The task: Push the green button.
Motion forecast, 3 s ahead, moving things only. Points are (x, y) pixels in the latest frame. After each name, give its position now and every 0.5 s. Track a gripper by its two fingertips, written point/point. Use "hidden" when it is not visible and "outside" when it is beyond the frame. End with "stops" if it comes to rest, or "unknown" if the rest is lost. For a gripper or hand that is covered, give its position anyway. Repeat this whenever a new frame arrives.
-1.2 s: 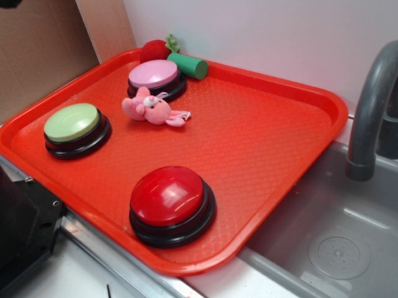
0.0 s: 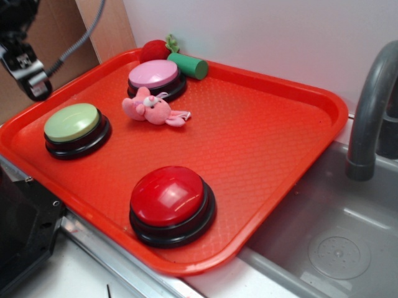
robot's right gripper: (33, 76)/(50, 93) (65, 109)/(79, 128) (75, 111)/(88, 132) (68, 113)/(82, 134) (58, 99)/(72, 121) (55, 84)/(70, 106) (51, 70)/(67, 91)

